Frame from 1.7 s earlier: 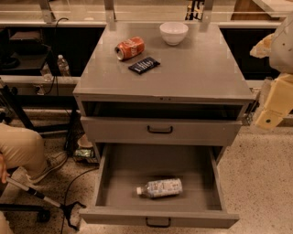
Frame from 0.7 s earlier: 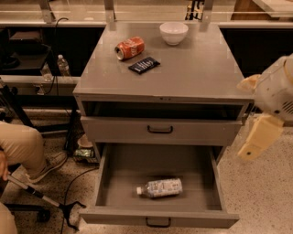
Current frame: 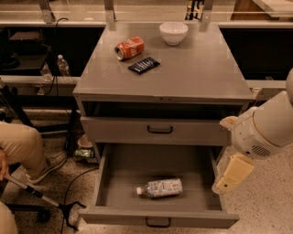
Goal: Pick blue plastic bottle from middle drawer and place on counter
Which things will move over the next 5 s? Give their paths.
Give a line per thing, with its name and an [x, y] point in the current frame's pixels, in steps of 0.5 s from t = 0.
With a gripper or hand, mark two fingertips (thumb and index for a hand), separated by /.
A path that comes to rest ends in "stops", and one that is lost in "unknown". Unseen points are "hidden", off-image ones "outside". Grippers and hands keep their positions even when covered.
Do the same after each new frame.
robot gripper with yellow fingers: [220, 123]/[217, 192] [212, 130]/[208, 193] [204, 137]/[199, 194] [197, 143]/[191, 195] [192, 147]/[186, 196] [187, 150]/[182, 197] [179, 154]/[175, 199] [171, 157]/[168, 201] [169, 159]/[167, 201] stops
human hand: [8, 175]/[0, 180] [7, 174]/[4, 179] [6, 172]/[8, 177] [5, 171]/[11, 176] stops

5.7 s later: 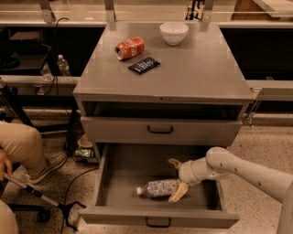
clear plastic bottle with white cap: [161, 188] [161, 188] [161, 188] [161, 188] [160, 189] [161, 190] [166, 187] [172, 182] [174, 181] [183, 175] [193, 165]
robot gripper with yellow fingers: [168, 161]/[170, 202] [166, 163]/[170, 203] [164, 165]/[169, 205] [161, 168]/[168, 207] [157, 175]/[163, 203] [156, 180]/[160, 199] [162, 176]/[165, 197] [169, 172]/[172, 193] [172, 170]/[174, 192] [181, 164]/[183, 186] [190, 154]/[191, 177]

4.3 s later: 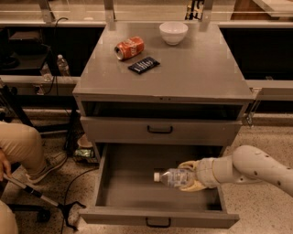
clear plastic bottle with white cap: [180, 178] [190, 169] [198, 159] [207, 148] [212, 140] [215, 131] [220, 115] [223, 100] [220, 89] [217, 77] [213, 69]
robot gripper with yellow fingers: [178, 167]/[180, 189] [187, 157]/[188, 180] [196, 147]/[195, 171] [205, 135]/[203, 159] [210, 127]/[207, 151] [213, 118]/[209, 142] [219, 101]/[214, 125] [221, 86]/[217, 110] [219, 75]/[214, 98] [216, 64]/[211, 87] [211, 57]/[206, 76]

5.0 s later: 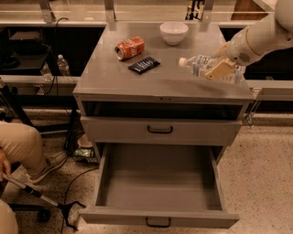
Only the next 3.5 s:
clear plastic bottle with white cap: [213, 69] [210, 68] [207, 69] [205, 72] [203, 74] stops
robot gripper with yellow fingers: [211, 57]/[206, 76] [208, 56]/[202, 74] [209, 55]/[200, 76] [211, 53]/[200, 80] [213, 51]/[199, 84] [233, 46]/[213, 82] [252, 42]/[227, 79] [265, 39]/[237, 78]

